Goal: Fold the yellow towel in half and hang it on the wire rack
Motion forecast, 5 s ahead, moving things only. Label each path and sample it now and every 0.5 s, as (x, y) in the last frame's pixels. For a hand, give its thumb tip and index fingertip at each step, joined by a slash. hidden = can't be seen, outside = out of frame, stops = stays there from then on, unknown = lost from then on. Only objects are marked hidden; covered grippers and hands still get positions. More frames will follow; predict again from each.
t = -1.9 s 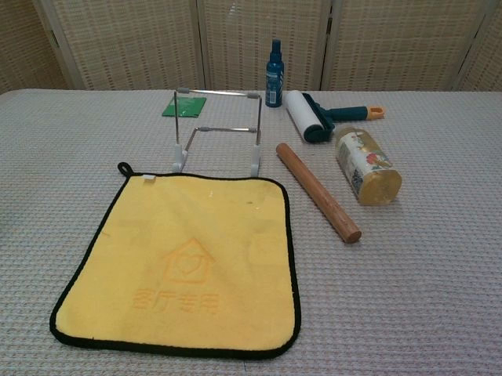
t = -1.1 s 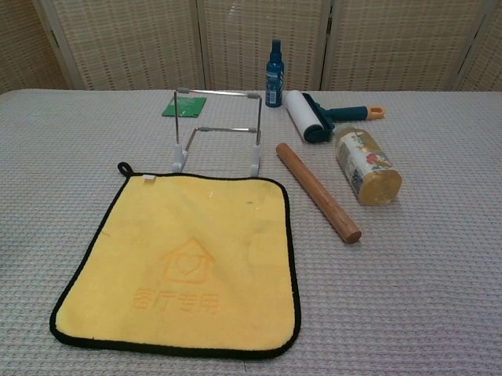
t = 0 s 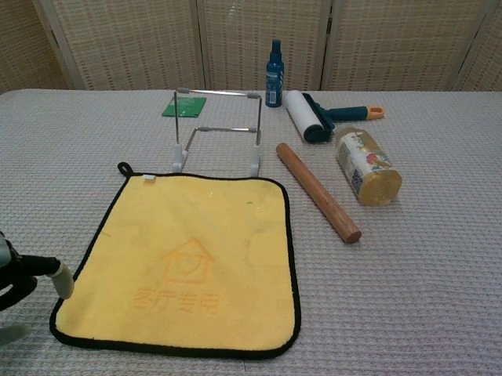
yellow towel with dark green back: (188, 264) (188, 264) (189, 264) (190, 264) (190, 263) (190, 263) (190, 263) (189, 262) (188, 262) (187, 257) (186, 248)
left robot hand: (28, 330)/(67, 297) (49, 335)/(85, 304) (65, 334)/(87, 311) (74, 323)/(85, 309) (76, 311)/(85, 302) (73, 306)/(81, 297) (69, 305)/(78, 297) (67, 304)/(76, 296) (66, 303)/(74, 295) (66, 296)/(74, 287) (57, 273)/(66, 263)
right robot hand: outside outside outside outside (460, 246)/(398, 183) (391, 298)/(348, 258) (320, 340)/(295, 318) (292, 347)/(271, 327) (281, 345)/(263, 327) (271, 323)/(260, 313) (278, 315)/(267, 303)

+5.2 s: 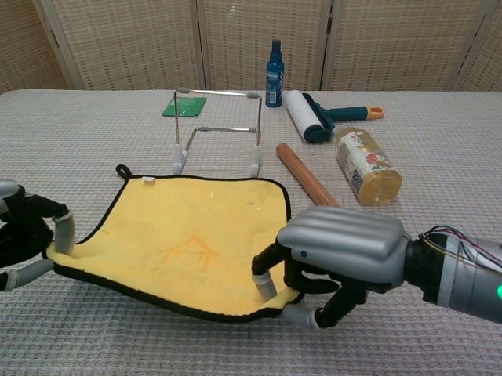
yellow towel with dark green back: (186, 244) (184, 236) (188, 230) (189, 222) (190, 215) (191, 211) stops
left robot hand: (54, 263)/(63, 254) (44, 257)/(53, 248) (78, 222)/(85, 214) (99, 195)/(105, 188) (108, 178)/(115, 174) (94, 171)/(107, 155) (70, 168)/(90, 128) (44, 168)/(67, 123) (34, 173)/(59, 125) (25, 176)/(51, 127) (18, 177)/(42, 128)
right robot hand: (281, 312)/(270, 299) (285, 289)/(275, 277) (273, 246)/(265, 233) (265, 215)/(259, 203) (259, 201)/(254, 189) (256, 194)/(250, 183) (254, 188)/(248, 177) (261, 178)/(229, 130) (280, 201)/(248, 168) (298, 212)/(264, 185) (294, 217)/(264, 194)

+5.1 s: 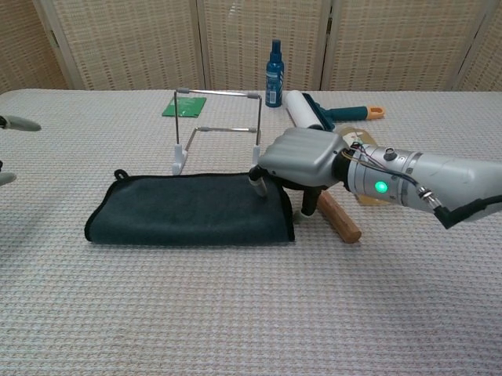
yellow towel with dark green back: (191, 209) (191, 209) (185, 188) (207, 121) (229, 95) (221, 89) (217, 83) (217, 95) (214, 116) stops
left robot hand: (16, 177)/(41, 128) (13, 176)/(37, 128) (6, 168)/(30, 119) (1, 165)/(23, 115) (0, 168)/(17, 119) (0, 176)/(6, 128) outside outside outside outside outside
right robot hand: (293, 219)/(263, 196) (282, 205)/(261, 194) (262, 149)/(245, 135) (256, 50)/(236, 26) (262, 1)/(241, 0) (249, 5)/(235, 0) (244, 8)/(231, 0) (239, 17)/(227, 0) (252, 22)/(235, 0) (343, 30)/(324, 0) outside

